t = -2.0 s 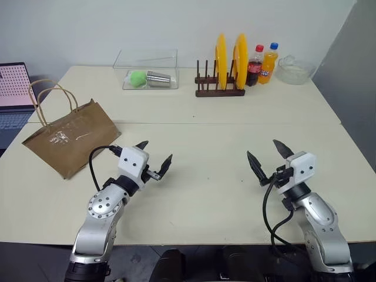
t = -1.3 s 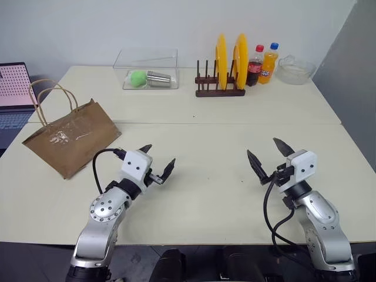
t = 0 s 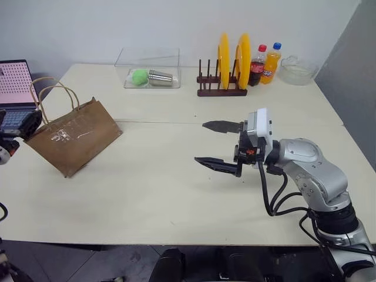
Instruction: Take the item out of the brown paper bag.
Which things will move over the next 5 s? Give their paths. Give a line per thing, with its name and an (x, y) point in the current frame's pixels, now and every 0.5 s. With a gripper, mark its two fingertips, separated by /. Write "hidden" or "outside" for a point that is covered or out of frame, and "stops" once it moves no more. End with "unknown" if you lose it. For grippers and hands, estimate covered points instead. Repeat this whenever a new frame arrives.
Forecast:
brown paper bag: (72, 135) (70, 135) (72, 132) (99, 124) (159, 119) (182, 120) (194, 128) (194, 125) (192, 120) (193, 120) (197, 125)
left gripper: (5, 110)/(41, 111) (40, 98)/(59, 99) (61, 86)/(62, 89) (91, 74)/(92, 77) (158, 70)/(159, 72) (193, 74)/(193, 77) (207, 87)/(207, 90) (207, 84)/(207, 86) (206, 78)/(206, 81) (208, 79)/(207, 81) (212, 84)/(211, 87)
right gripper: (202, 125)/(194, 158) (198, 126)/(190, 161) (200, 127)/(192, 161) (212, 129)/(202, 161) (234, 139)/(218, 164) (244, 148)/(224, 172) (250, 152)/(228, 173) (249, 154)/(227, 173) stops

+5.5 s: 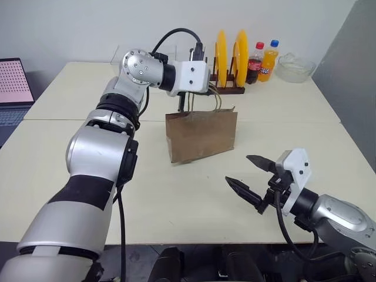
brown paper bag: (201, 131) (199, 126) (199, 124) (196, 127) (196, 128) (196, 128) (196, 128) (193, 129) (194, 140) (199, 175) (201, 175)
left gripper: (216, 89)/(215, 92) (211, 88)/(210, 90) (211, 86)/(210, 89) (206, 87)/(205, 99) (192, 86)/(194, 111) (171, 88)/(180, 109) (150, 133)/(170, 152) (151, 148)/(176, 166) (151, 169)/(173, 190) (146, 172)/(162, 200) (179, 189)/(171, 223)
right gripper: (246, 156)/(225, 177) (247, 157)/(226, 177) (247, 157)/(226, 178) (246, 151)/(225, 173) (246, 143)/(224, 167) (244, 140)/(223, 166) (238, 112)/(230, 126) (215, 87)/(215, 90) (213, 132)/(212, 135) (203, 147)/(204, 150) (228, 177)/(226, 207)

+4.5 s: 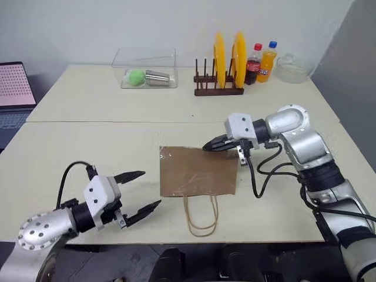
left gripper: (146, 172)/(162, 200) (179, 189)/(171, 223) (210, 202)/(199, 233) (201, 197)/(189, 227) (206, 205)/(195, 228) (206, 213)/(199, 225) (206, 220)/(203, 223) (194, 217)/(184, 235) (198, 211)/(189, 228) (203, 213)/(194, 229) (213, 205)/(205, 220)
right gripper: (203, 147)/(204, 150) (228, 177)/(226, 207) (237, 195)/(232, 224) (242, 198)/(236, 227) (242, 200)/(236, 228) (241, 201)/(236, 230) (240, 203)/(236, 233) (241, 205)/(236, 234) (239, 205)/(234, 236) (238, 204)/(233, 235) (236, 200)/(232, 231)

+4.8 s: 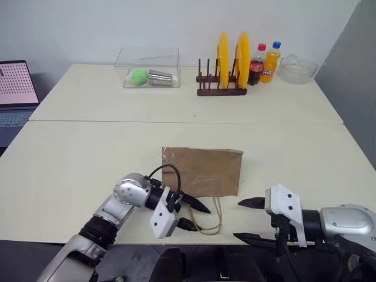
brown paper bag: (201, 176) (203, 170) (204, 164) (205, 161) (204, 160) (204, 160) (206, 157) (211, 153) (214, 152) stops
left gripper: (211, 213)/(201, 229) (217, 194)/(210, 205) (222, 176)/(218, 182) (226, 164)/(223, 167) (226, 164)/(224, 166) (226, 162)/(224, 165) (225, 147)/(224, 150) (224, 120)/(223, 122) (224, 104)/(223, 107) (224, 97)/(224, 100) (225, 90)/(224, 93)
right gripper: (238, 203)/(233, 234) (233, 196)/(230, 227) (229, 188)/(227, 220) (234, 182)/(231, 211) (235, 185)/(231, 211) (218, 196)/(217, 212) (210, 203)/(210, 205) (212, 203)/(212, 205) (218, 196)/(218, 203) (226, 185)/(226, 198) (234, 174)/(234, 194)

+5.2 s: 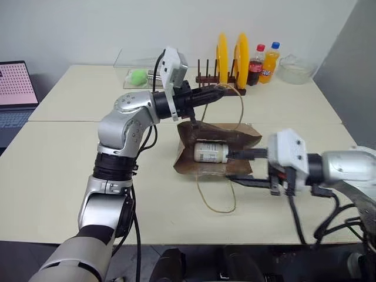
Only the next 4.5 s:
brown paper bag: (216, 150) (218, 153) (220, 155) (218, 149) (217, 144) (215, 142) (211, 141) (212, 141) (210, 136) (211, 133)
white labelled plastic bottle: (211, 153) (212, 154) (212, 157) (207, 154) (224, 132) (280, 77) (271, 142) (272, 149) stops
left gripper: (227, 88)/(226, 91) (228, 87)/(227, 90) (229, 87)/(228, 90) (222, 87)/(221, 90) (213, 88)/(212, 91) (210, 90)/(209, 92) (210, 90)/(210, 93) (211, 90)/(211, 93) (203, 84)/(207, 92) (175, 86)/(187, 107)
right gripper: (226, 156)/(226, 177) (217, 150)/(217, 170) (210, 147)/(210, 166) (207, 143)/(206, 165) (228, 120)/(222, 147) (286, 71)/(268, 95) (276, 132)/(267, 152) (280, 130)/(274, 154) (262, 144)/(250, 172) (254, 135)/(236, 159)

